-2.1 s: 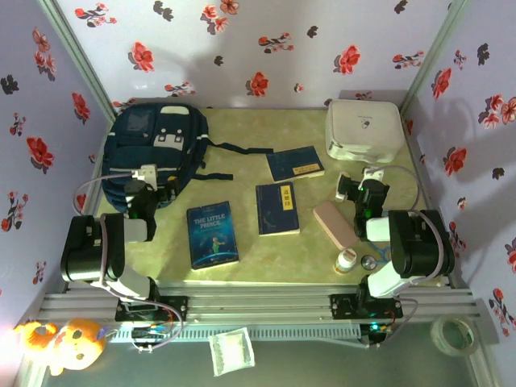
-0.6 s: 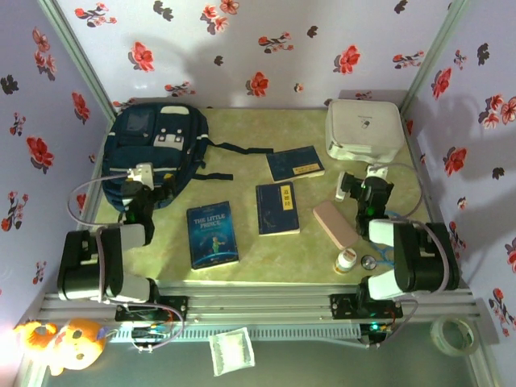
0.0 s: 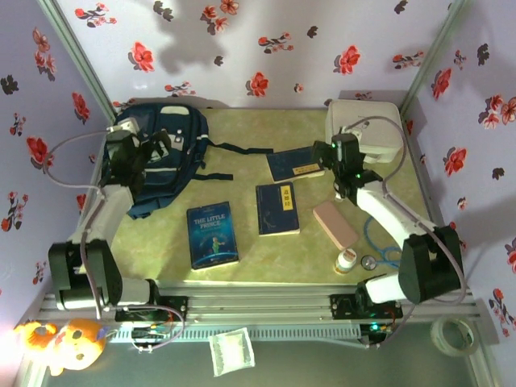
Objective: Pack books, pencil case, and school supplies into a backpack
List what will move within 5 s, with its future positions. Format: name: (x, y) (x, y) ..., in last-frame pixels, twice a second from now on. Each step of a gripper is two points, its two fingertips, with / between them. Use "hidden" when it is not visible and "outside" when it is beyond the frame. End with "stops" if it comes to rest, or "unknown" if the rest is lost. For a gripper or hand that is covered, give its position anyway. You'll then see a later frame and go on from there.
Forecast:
navy blue backpack: (155, 157) (156, 157) (159, 157) (170, 157) (181, 158) (189, 158) (189, 158) (188, 158) (204, 152) (223, 148) (228, 147)
left gripper: (165, 135)/(162, 148) (184, 134)/(174, 146) (197, 135)/(183, 148) (192, 151)/(178, 164) (187, 167)/(174, 180) (182, 180)/(170, 195) (179, 185)/(168, 202) (181, 192)/(169, 206) (179, 185)/(173, 192) (184, 171)/(180, 176) (205, 171)/(200, 177)
right gripper: (315, 151)/(319, 161) (289, 157)/(295, 170) (265, 162)/(274, 176) (254, 160)/(263, 173) (242, 158)/(252, 169) (232, 154)/(243, 166) (232, 146)/(239, 160) (231, 146)/(235, 154) (241, 144)/(244, 148) (255, 153)/(258, 157) (258, 155)/(260, 159)

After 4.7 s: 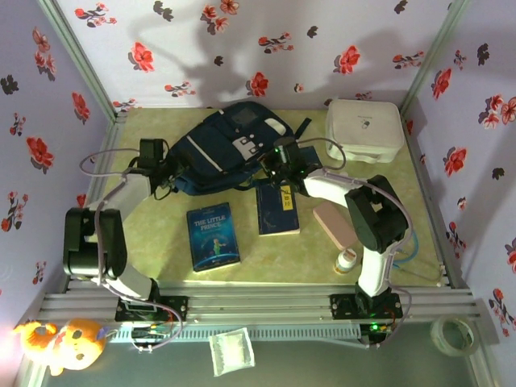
navy blue backpack: (230, 148) (226, 146) (223, 144) (223, 143) (224, 140) (225, 138) (225, 138) (226, 138) (224, 141) stops
left gripper: (187, 165)/(183, 171) (217, 174)/(211, 181) (240, 178)/(234, 187) (241, 164)/(234, 174) (244, 159)/(238, 168) (246, 154)/(240, 162) (245, 151)/(243, 156) (246, 150)/(244, 153) (233, 161)/(231, 164) (219, 174)/(216, 179) (219, 178)/(214, 187)
right gripper: (260, 160)/(263, 164) (256, 151)/(259, 155) (253, 144)/(256, 148) (253, 143)/(256, 147) (254, 140)/(257, 145) (255, 138)/(258, 142) (255, 137)/(257, 141) (255, 136)/(258, 140) (254, 141)/(257, 145) stops

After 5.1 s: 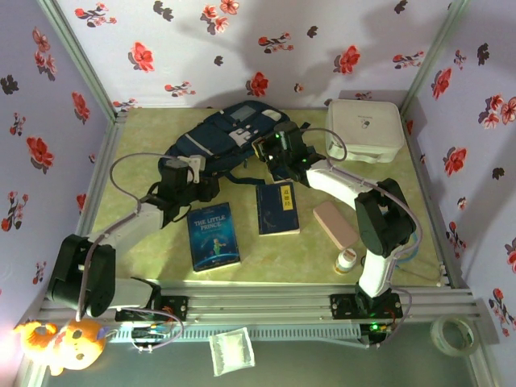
left gripper: (219, 178)/(214, 188) (218, 177)/(215, 183) (209, 179)/(206, 184) (209, 182)/(205, 188) (209, 185)/(204, 192) (209, 183)/(203, 191) (207, 180)/(203, 185) (203, 179)/(201, 183) (205, 180)/(202, 184) (210, 181)/(207, 185) (215, 182)/(212, 186)
right gripper: (254, 144)/(256, 148) (254, 144)/(256, 148) (254, 145)/(256, 149) (256, 147)/(258, 152) (257, 150)/(260, 154) (256, 145)/(258, 149) (255, 141)/(257, 145) (255, 141)/(257, 145) (255, 141)/(257, 145) (263, 140)/(269, 149) (271, 139)/(280, 153)

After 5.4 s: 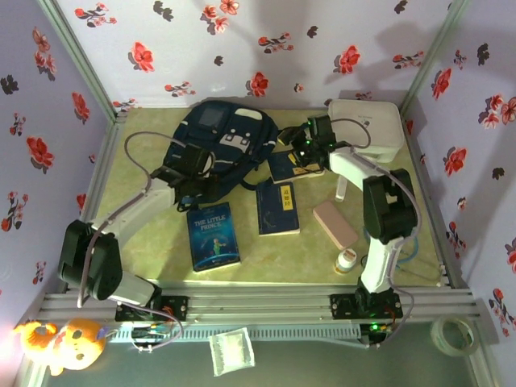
navy blue backpack: (220, 151) (223, 151) (223, 150) (226, 148) (205, 151) stops
left gripper: (218, 183)/(216, 187) (227, 181)/(225, 185) (227, 181)/(225, 185) (213, 179)/(211, 183) (210, 180)/(207, 184) (223, 180)/(220, 184) (239, 179)/(237, 183) (243, 179)/(240, 183) (243, 179)/(240, 183) (235, 181)/(232, 185) (219, 181)/(217, 185)
right gripper: (278, 139)/(289, 156) (241, 164)/(251, 178) (244, 166)/(248, 171) (253, 154)/(256, 158) (244, 148)/(246, 152) (243, 153)/(251, 164) (246, 161)/(260, 181) (246, 164)/(261, 186) (245, 165)/(260, 188) (248, 169)/(256, 181) (252, 167)/(259, 178)

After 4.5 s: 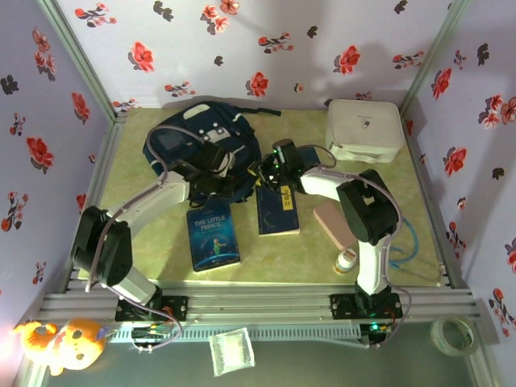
navy blue backpack: (202, 153) (204, 152) (206, 151) (206, 151) (199, 150) (192, 149) stops
left gripper: (235, 181)/(232, 185) (219, 181)/(217, 185) (204, 181)/(202, 185) (190, 181)/(188, 185) (183, 180)/(180, 185) (176, 179)/(172, 185) (194, 202)/(185, 212) (205, 220)/(190, 233) (206, 226)/(188, 241) (207, 227)/(187, 243) (210, 226)/(192, 241)
right gripper: (248, 169)/(256, 181) (252, 167)/(259, 178) (255, 164)/(261, 174) (255, 161)/(261, 171) (243, 158)/(253, 170) (232, 155)/(244, 168) (238, 168)/(248, 177) (231, 199)/(239, 205) (223, 217)/(231, 222) (223, 218)/(231, 223) (229, 214)/(237, 218)

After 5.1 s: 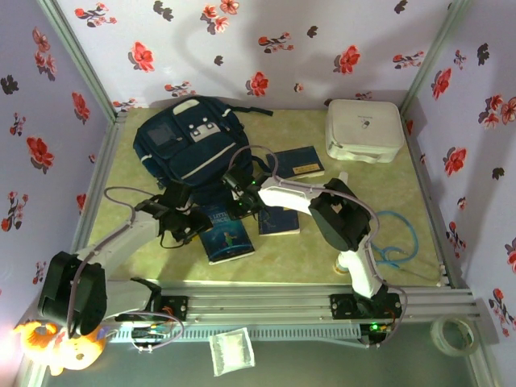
The Little Prince book: (222, 231) (225, 230) (228, 228) (203, 209) (202, 173) (213, 140) (217, 124) (216, 122) (221, 132) (245, 140) (264, 146)
left gripper: (210, 226)/(193, 240) (213, 227)/(198, 239) (212, 231)/(207, 235) (192, 207)/(188, 212) (194, 173)/(190, 178) (204, 143)/(200, 148) (208, 128)/(204, 133) (207, 127)/(203, 132) (208, 138)/(199, 150) (219, 147)/(208, 161) (231, 155)/(219, 168)
right gripper: (231, 213)/(238, 218) (233, 212)/(240, 217) (235, 210)/(244, 216) (238, 188)/(246, 194) (244, 163)/(256, 174) (246, 143)/(254, 161) (239, 133)/(241, 155) (231, 134)/(234, 155) (238, 140)/(241, 151) (258, 146)/(262, 151) (273, 152)/(277, 156)

